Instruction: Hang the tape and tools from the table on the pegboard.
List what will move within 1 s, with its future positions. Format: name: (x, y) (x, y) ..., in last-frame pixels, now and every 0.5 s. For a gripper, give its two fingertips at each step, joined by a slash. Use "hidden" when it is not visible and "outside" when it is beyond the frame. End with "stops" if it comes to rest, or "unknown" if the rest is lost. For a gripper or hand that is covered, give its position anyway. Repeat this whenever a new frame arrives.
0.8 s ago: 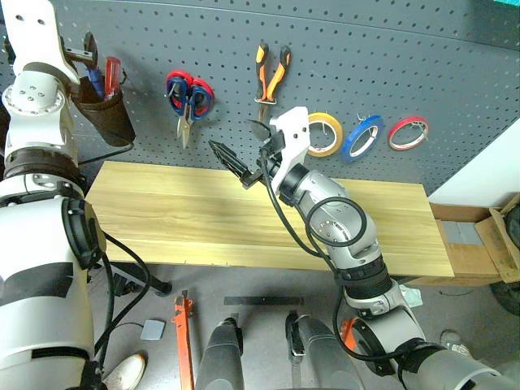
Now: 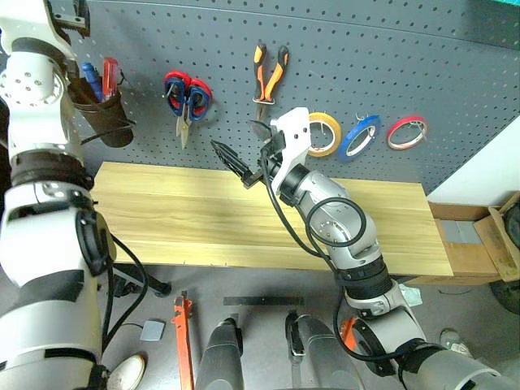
left gripper: (6, 2)/(80, 0) (38, 37)/(103, 32) (137, 162)/(177, 162)
right gripper: (210, 142)/(214, 141) (212, 145)/(216, 143) (275, 180)/(278, 179)

